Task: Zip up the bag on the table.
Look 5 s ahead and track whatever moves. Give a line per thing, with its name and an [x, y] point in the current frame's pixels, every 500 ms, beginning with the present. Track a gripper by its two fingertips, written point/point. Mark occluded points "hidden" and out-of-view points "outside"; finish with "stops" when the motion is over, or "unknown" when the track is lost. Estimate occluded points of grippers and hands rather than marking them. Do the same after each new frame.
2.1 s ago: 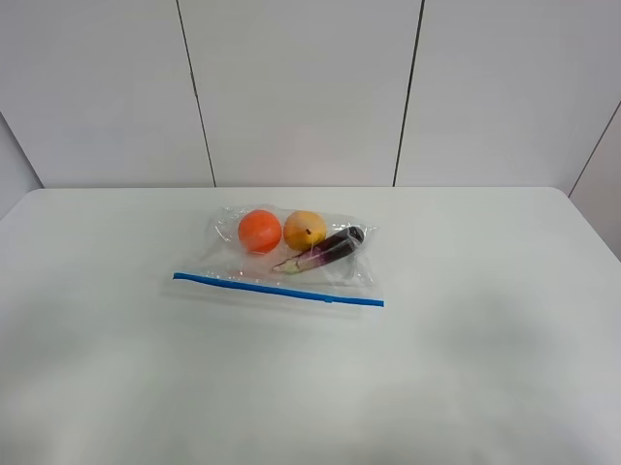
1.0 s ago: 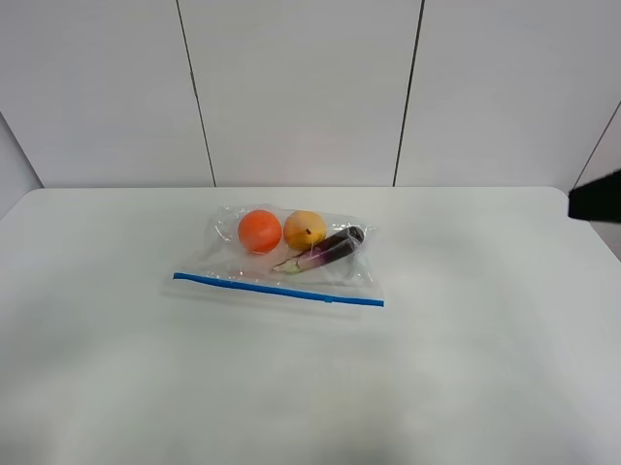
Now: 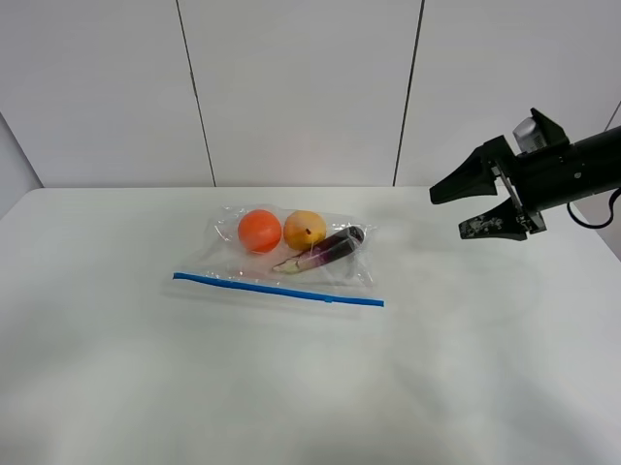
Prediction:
right gripper: [431, 198]/[460, 232] [404, 244]/[428, 282] [381, 275]/[403, 312] [357, 282]/[380, 318] [350, 280]/[372, 316] [337, 282]/[360, 316] [334, 285]/[355, 315] [341, 287]/[356, 310] [347, 290]/[357, 306] [349, 293]/[355, 303] [349, 291]/[354, 301]

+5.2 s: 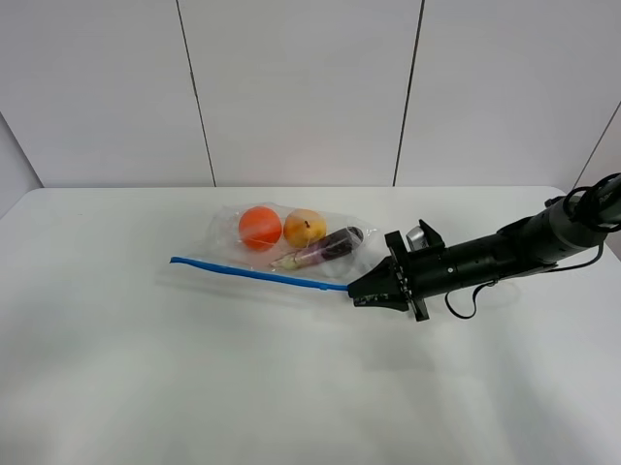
clear zip bag of produce with blue zipper: [285, 245] [285, 245] [284, 245] [282, 241] [279, 237] [279, 237] [279, 237] [279, 237] [279, 237] [279, 237] [281, 231]
left gripper: outside outside outside outside outside outside outside [105, 141]/[102, 158] [263, 219]/[255, 234] [309, 223]/[318, 256] [323, 222]/[328, 254]
right gripper: [348, 291]/[354, 300] [349, 285]/[353, 294] [347, 281]/[350, 287] [346, 267]/[347, 272] [346, 250]/[347, 256] [346, 250]/[347, 256] [346, 250]/[347, 256] [346, 250]/[347, 256] [346, 250]/[347, 256] [346, 248]/[347, 254] [345, 236]/[346, 241]

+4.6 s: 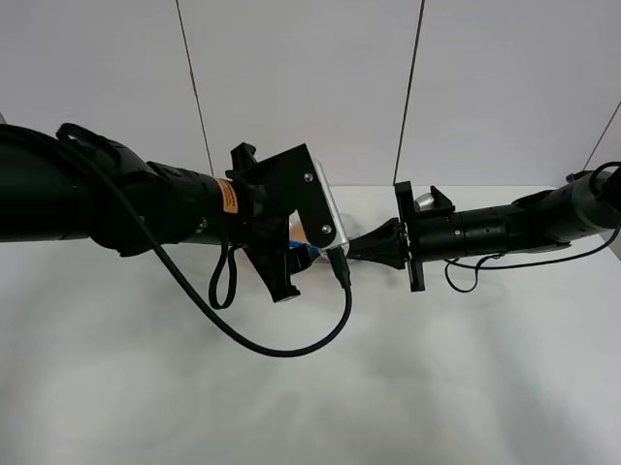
clear zip bag of produce with blue zipper: [279, 236] [281, 230] [282, 227] stops
left gripper: [310, 222]/[319, 253] [324, 222]/[329, 254] [328, 226]/[333, 246] [326, 227]/[328, 238] [321, 229]/[323, 233] [320, 230]/[321, 232] [312, 225]/[313, 228] [278, 210]/[279, 213] [236, 197]/[237, 200] [209, 192]/[210, 195] [187, 197]/[186, 205]
right gripper: [345, 247]/[346, 253] [345, 234]/[346, 240] [345, 232]/[346, 238] [345, 232]/[346, 238] [345, 232]/[346, 238] [345, 232]/[346, 238] stops

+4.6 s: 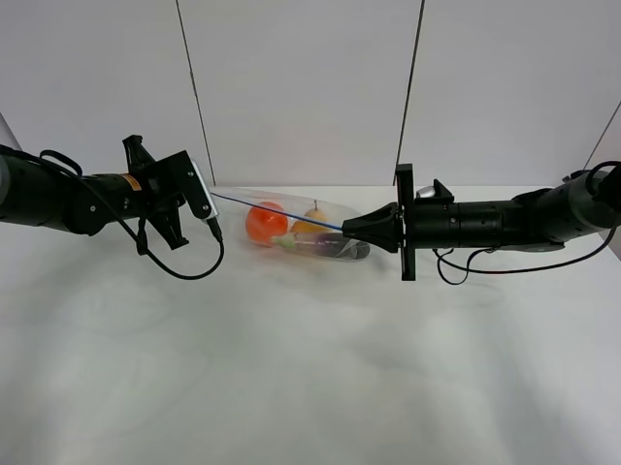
clear zip bag of produce with blue zipper: [284, 223] [284, 224] [284, 225] [283, 226] [283, 227] [281, 233] [280, 236] [280, 238] [285, 263] [286, 270] [286, 270]
left gripper: [205, 192]/[206, 195] [182, 198]/[181, 208] [159, 204]/[156, 221] [137, 216]/[103, 227] [123, 233]/[69, 239] [90, 223]/[27, 232] [21, 328]/[4, 336] outside outside outside outside
right gripper: [342, 226]/[343, 232] [343, 228]/[344, 234] [345, 231]/[345, 237] [345, 232]/[346, 238] [345, 235]/[346, 241] [346, 242]/[347, 249] [342, 229]/[352, 266] [358, 230]/[387, 263] [422, 234]/[469, 242] [483, 249]/[534, 251] [538, 267]/[590, 271]

